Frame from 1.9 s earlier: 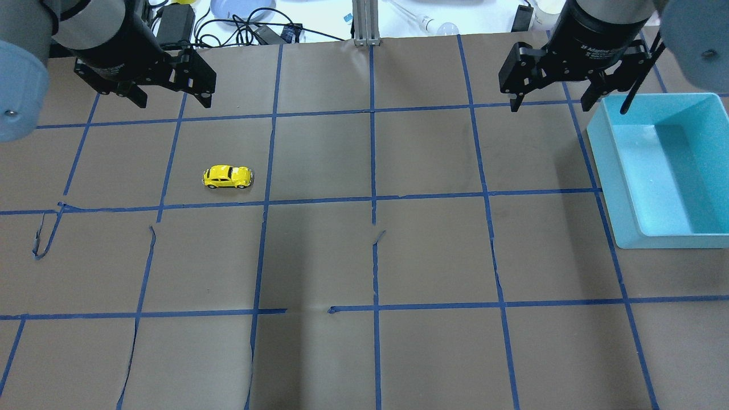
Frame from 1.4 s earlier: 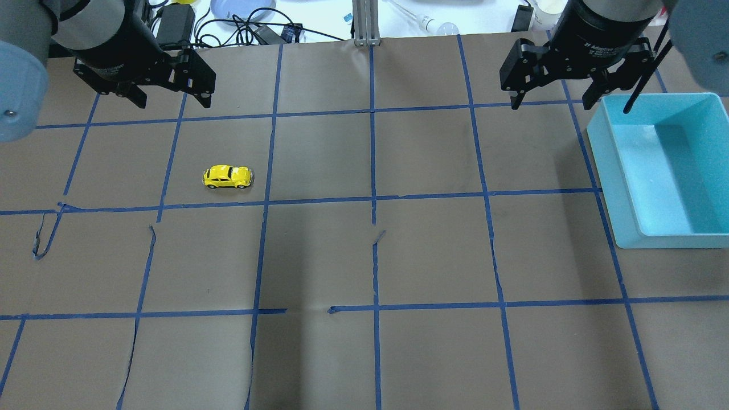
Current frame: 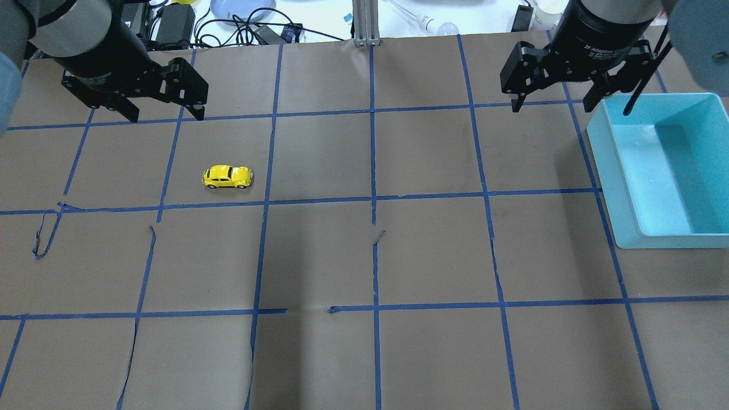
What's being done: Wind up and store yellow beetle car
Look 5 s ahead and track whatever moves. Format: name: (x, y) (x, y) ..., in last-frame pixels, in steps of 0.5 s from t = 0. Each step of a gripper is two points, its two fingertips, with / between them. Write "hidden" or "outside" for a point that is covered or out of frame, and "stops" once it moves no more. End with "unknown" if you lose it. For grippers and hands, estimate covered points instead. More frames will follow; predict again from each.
robot's left gripper: (140, 118)/(200, 115) (137, 109)/(197, 106) (137, 113)/(197, 110) (139, 123)/(198, 121) (176, 124)/(219, 138) (198, 126)/(223, 152) (215, 140)/(220, 174) (223, 146)/(219, 179) (223, 151)/(218, 183) (226, 162)/(222, 192) (226, 168)/(224, 187)

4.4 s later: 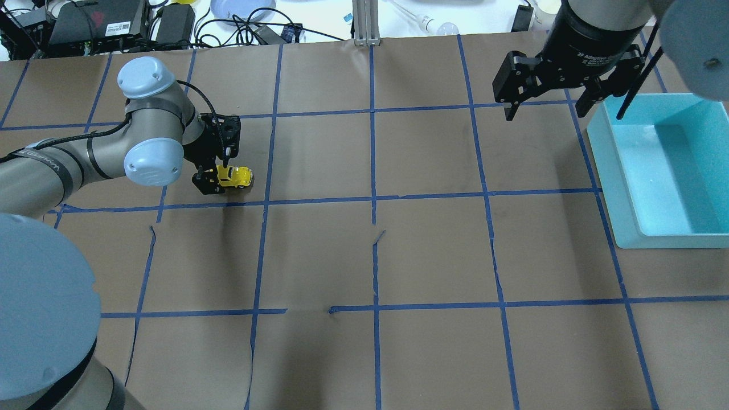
yellow beetle toy car: (228, 178) (221, 178) (213, 178) (206, 179) (188, 181) (181, 182) (187, 183) (207, 184) (241, 184) (310, 184) (405, 185)
robot's left gripper: (225, 159)/(222, 190) (226, 167)/(224, 188) (222, 169)/(220, 185) (205, 172)/(202, 187) (188, 173)/(184, 189) (181, 175)/(177, 191) (180, 169)/(174, 192) (178, 167)/(173, 191) (178, 167)/(173, 191) (181, 164)/(177, 188) (196, 151)/(193, 175)

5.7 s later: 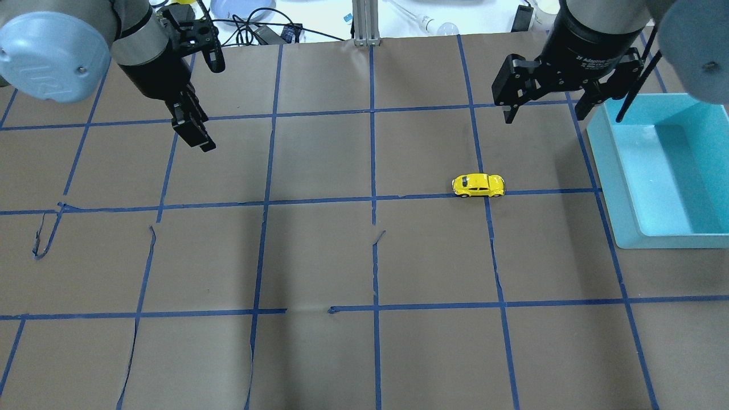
yellow beetle toy car: (478, 186) (478, 186) (478, 186) (478, 186) (478, 186) (478, 186) (478, 186) (480, 185) (489, 169) (565, 129) (643, 140)
robot's left gripper: (202, 122)/(210, 148) (187, 118)/(204, 142) (173, 117)/(208, 135) (168, 120)/(217, 127) (161, 122)/(214, 126) (159, 119)/(215, 123) (160, 114)/(219, 117) stops
robot's right gripper: (509, 118)/(574, 115) (509, 117)/(574, 115) (499, 127)/(558, 125) (478, 135)/(526, 128) (463, 165)/(488, 138) (472, 194)/(473, 159) (486, 199)/(476, 165) (487, 197)/(479, 174) (492, 175)/(486, 158) (571, 132)/(565, 113) (678, 144)/(669, 126)

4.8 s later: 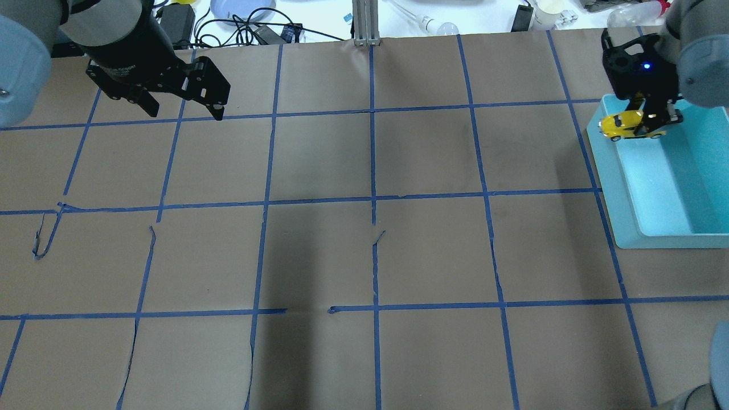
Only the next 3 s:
yellow beetle toy car: (631, 125) (659, 160) (662, 183) stops
robot's right gripper: (640, 132)/(632, 114) (688, 167)/(678, 149) (674, 187)/(665, 170) (697, 174)/(681, 136) (679, 130)/(676, 84) (568, 113)/(601, 71) (502, 103)/(565, 86)

